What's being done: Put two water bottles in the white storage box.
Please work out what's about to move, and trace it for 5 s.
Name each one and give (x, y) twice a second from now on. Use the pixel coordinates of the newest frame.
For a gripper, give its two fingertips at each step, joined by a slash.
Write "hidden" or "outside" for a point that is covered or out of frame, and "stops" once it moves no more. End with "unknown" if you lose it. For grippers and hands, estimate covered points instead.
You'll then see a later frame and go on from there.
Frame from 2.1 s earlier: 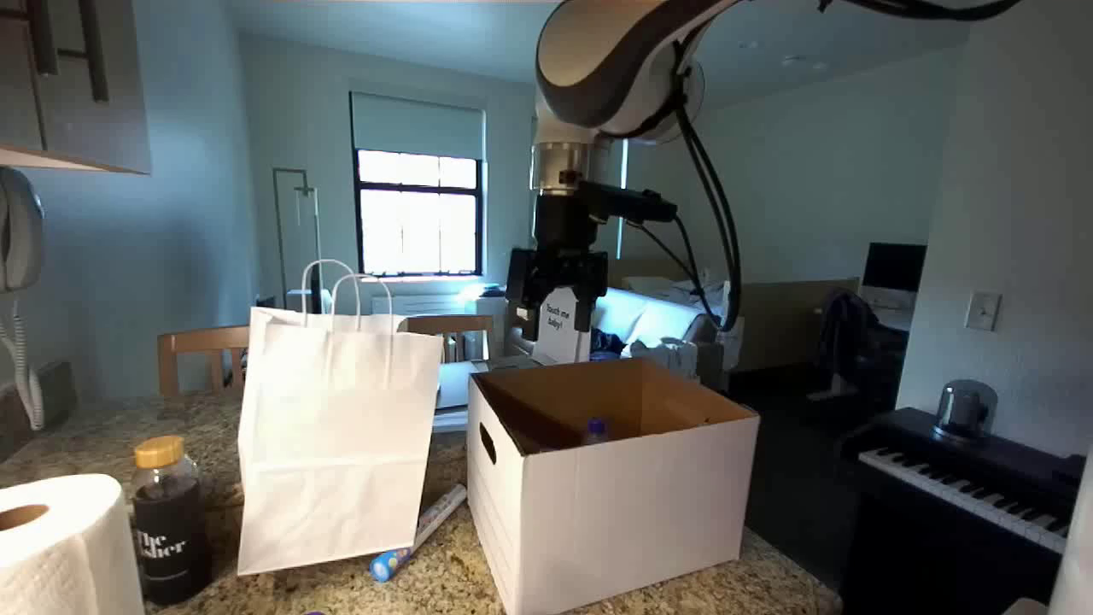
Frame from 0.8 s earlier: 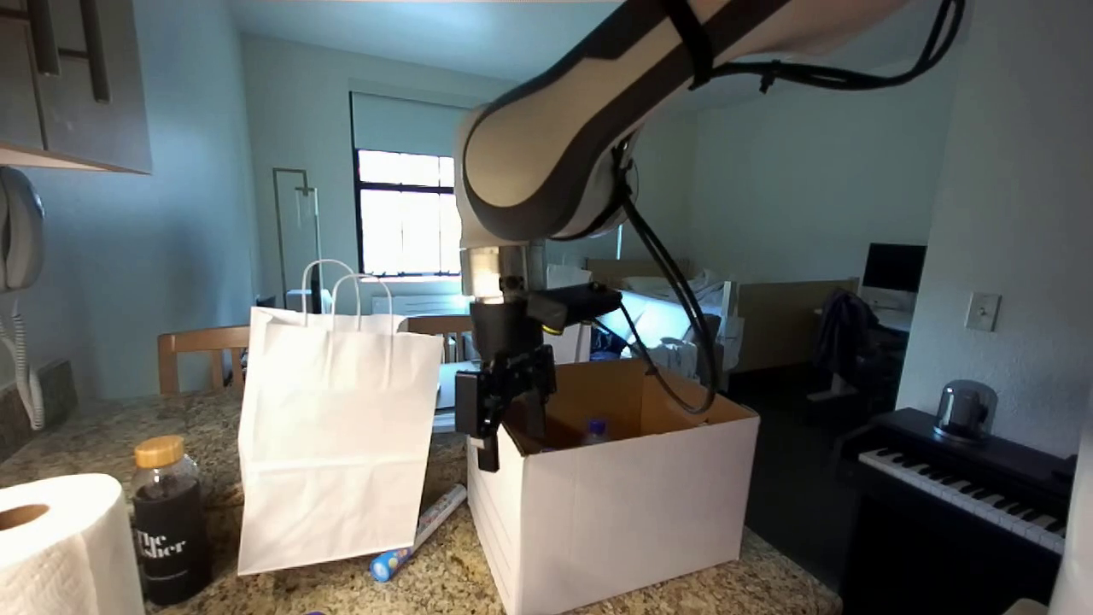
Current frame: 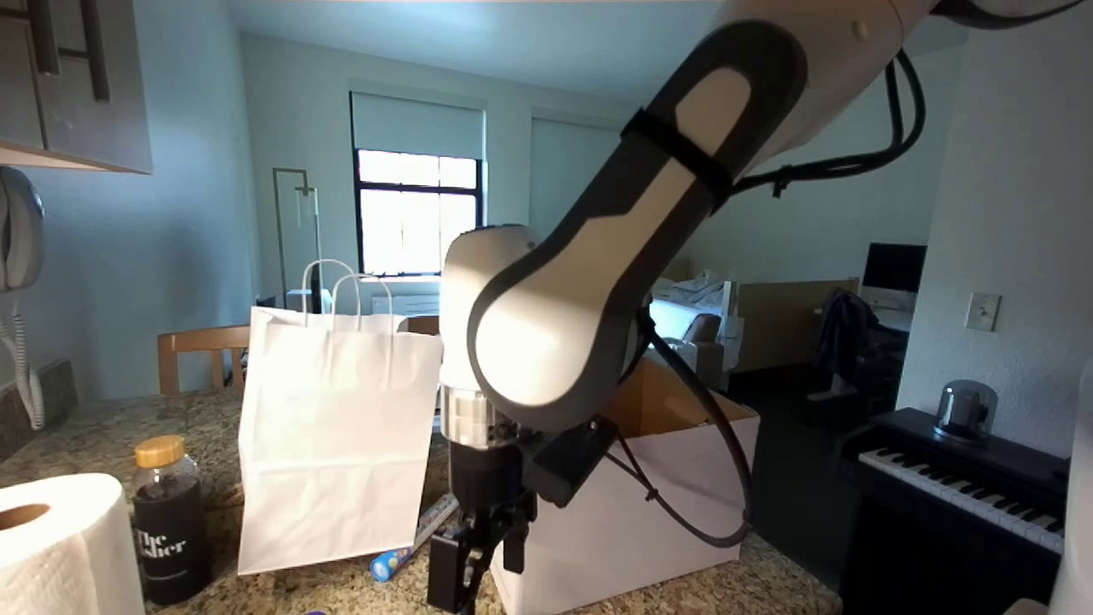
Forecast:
slim clear water bottle with blue cap: hidden hidden hidden hidden hidden hidden hidden hidden (574, 588) (572, 444) (571, 278)
gripper: (512, 572)/outside outside outside outside outside outside outside outside (569, 547)/(550, 564) (584, 336)/(571, 343) (587, 210)/(573, 209)

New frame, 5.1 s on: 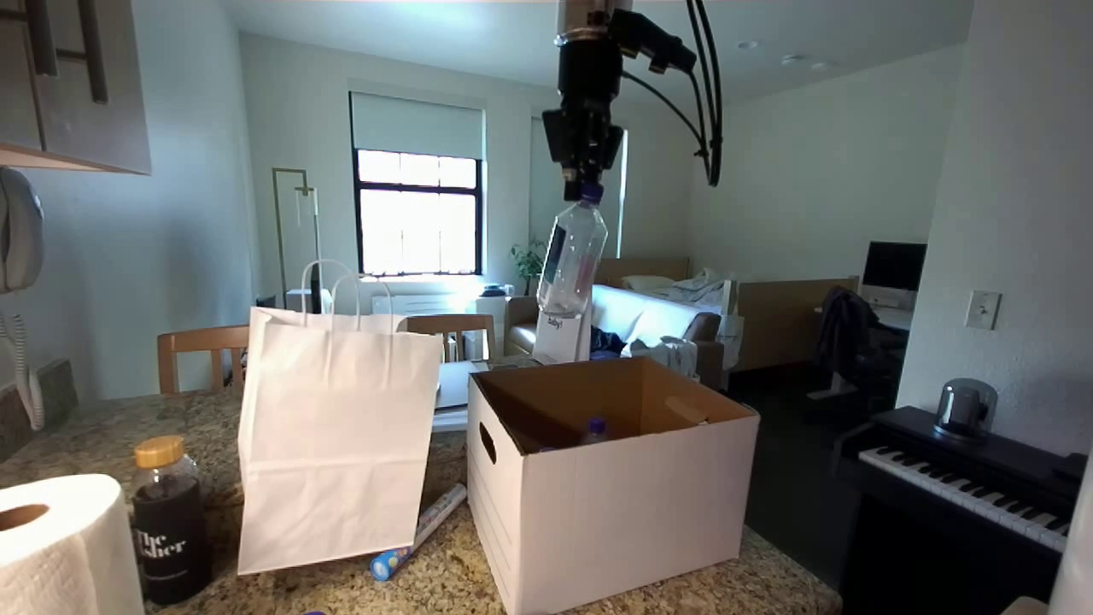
slim clear water bottle with blue cap: (570, 256) (593, 247) (625, 289) (623, 302) (611, 346) (604, 369) (620, 396) (628, 411) (636, 425) (633, 446) (633, 451)
gripper: (589, 203)/(575, 202) (609, 205)/(595, 205) (634, 252)/(622, 253) (630, 255)/(619, 257) (620, 312)/(608, 313) (613, 328)/(600, 328) (626, 359)/(613, 360) (638, 379)/(625, 381) (643, 387)/(630, 389) (647, 386)/(626, 390) (651, 376)/(613, 381)

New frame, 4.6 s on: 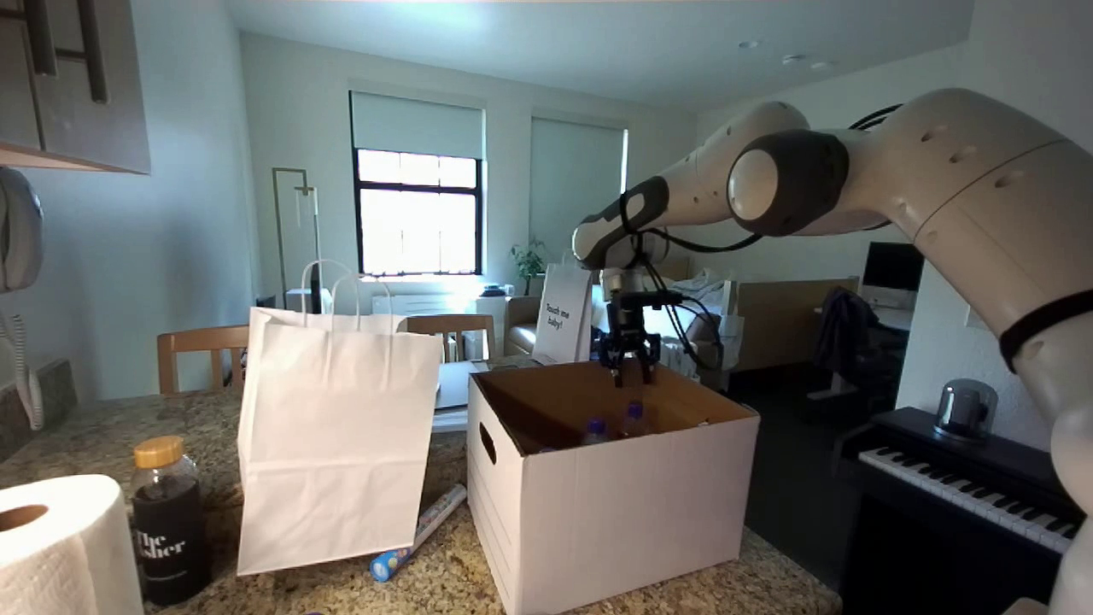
gripper: (648, 385)/(623, 388) (650, 374)/(613, 379) (632, 353)/(594, 356) (582, 307)/(544, 311) (476, 330)/(433, 344) (395, 429)/(343, 461) (372, 486)/(319, 526) (299, 556)/outside (287, 575)/outside (324, 549)/(231, 611) (356, 595)/outside

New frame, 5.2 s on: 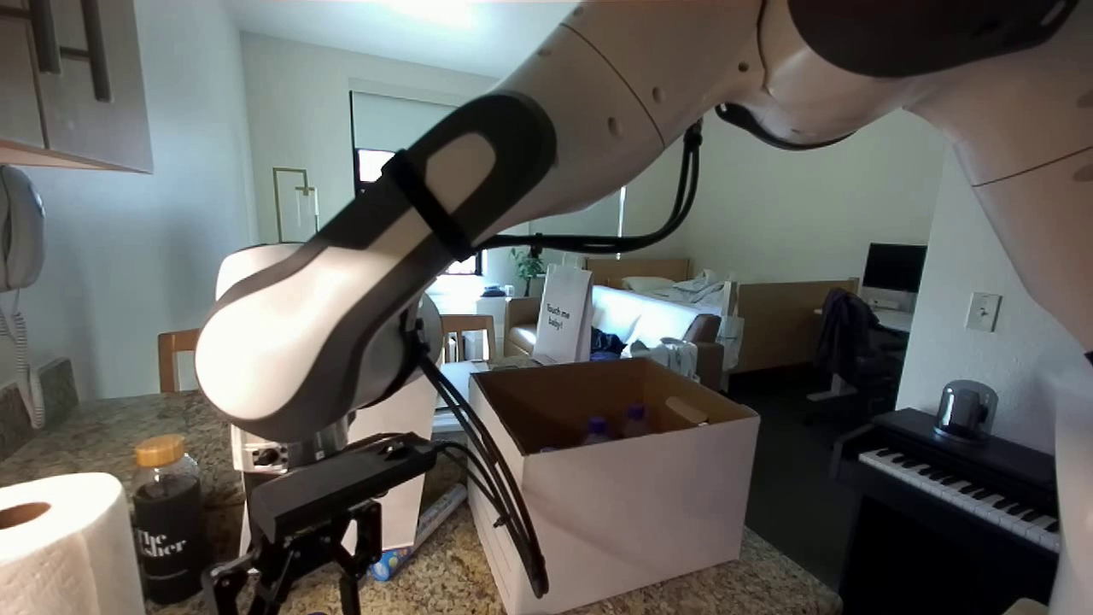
square Fiji water bottle: hidden hidden hidden hidden hidden hidden (418, 540) (516, 343) (586, 293) (625, 298) (644, 335)
gripper: (351, 613)/outside outside outside outside outside outside (437, 465)/(398, 482) (544, 276)/(512, 275) (636, 220)/(613, 215) (619, 292)/(600, 287) (640, 337)/(623, 338)

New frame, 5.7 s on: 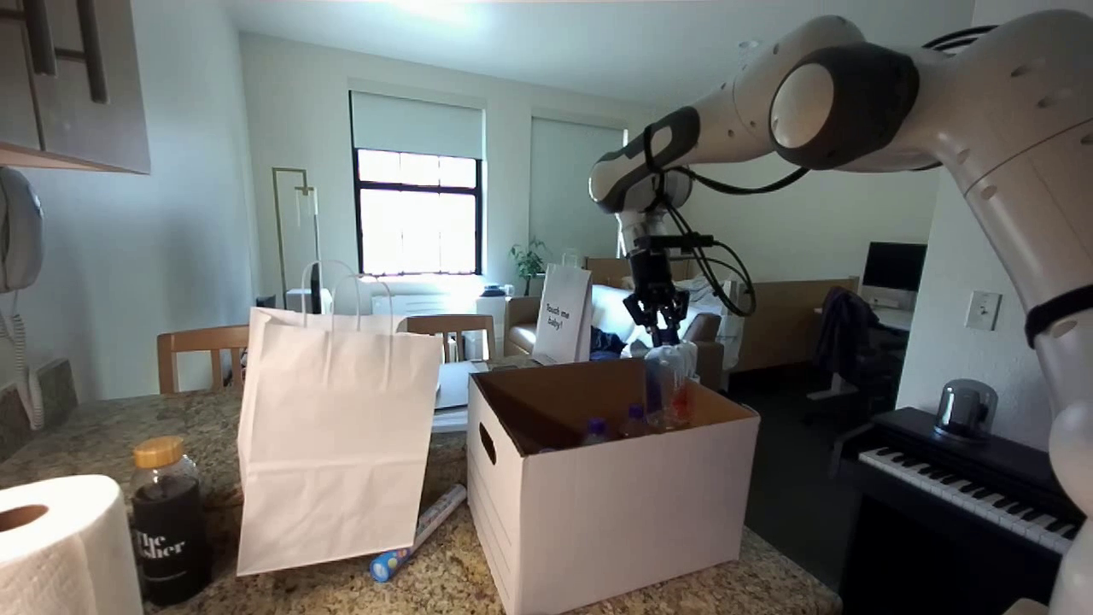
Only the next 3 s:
square Fiji water bottle: (669, 383) (663, 399) (656, 415) hidden hidden hidden hidden
gripper: (675, 345)/(660, 347) (678, 363)/(664, 365) (668, 381)/(653, 384) (630, 435)/(613, 436) (629, 453)/(609, 453) (679, 411)/(637, 413) (695, 302)/(651, 305)

